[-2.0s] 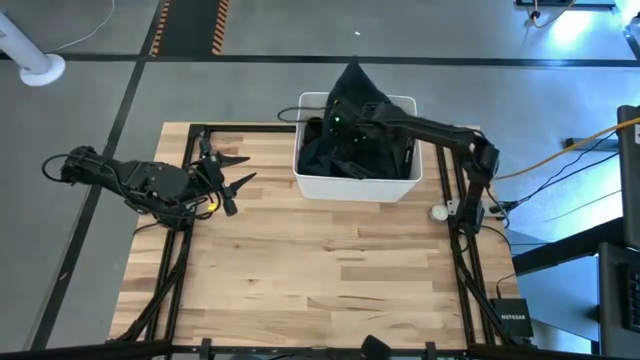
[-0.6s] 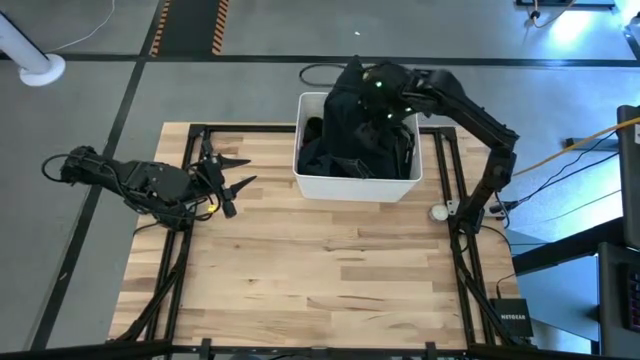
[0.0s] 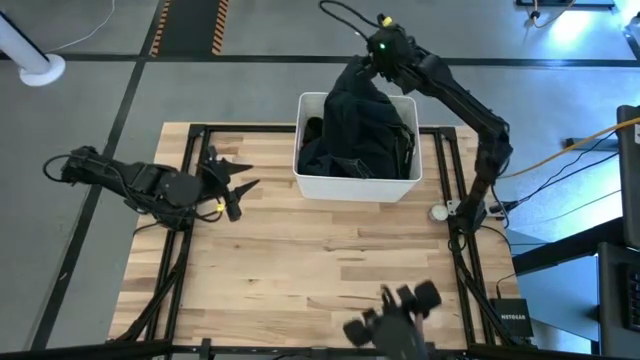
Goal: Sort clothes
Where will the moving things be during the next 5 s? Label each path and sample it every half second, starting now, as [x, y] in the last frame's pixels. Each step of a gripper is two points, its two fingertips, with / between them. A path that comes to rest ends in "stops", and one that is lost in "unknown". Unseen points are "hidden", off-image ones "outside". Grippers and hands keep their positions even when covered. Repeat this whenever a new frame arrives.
dark jeans: [355, 132] [348, 156] [344, 176] [344, 186] [342, 174] [337, 145] stops
white plastic bin: [357, 147] [352, 166] [349, 179] [349, 183] [345, 173] [338, 150] stops
robot's left gripper: [253, 167]/[258, 180] [260, 173]/[266, 186] [260, 173]/[266, 186] [262, 172]/[267, 185] [262, 170]/[267, 183] [261, 165]/[267, 178] [263, 169]/[268, 183] [255, 174]/[257, 189] [243, 178]/[245, 191] [243, 189]/[243, 192] [243, 199]/[243, 199]
robot's right gripper: [367, 58]/[380, 51] [347, 99]/[356, 91] [331, 136]/[337, 124] [323, 178]/[325, 164] [317, 181]/[321, 170] [310, 142]/[317, 132] [335, 166]/[338, 152] [382, 196]/[381, 183] [402, 198]/[401, 189] [400, 195]/[400, 193] [397, 196]/[397, 195]

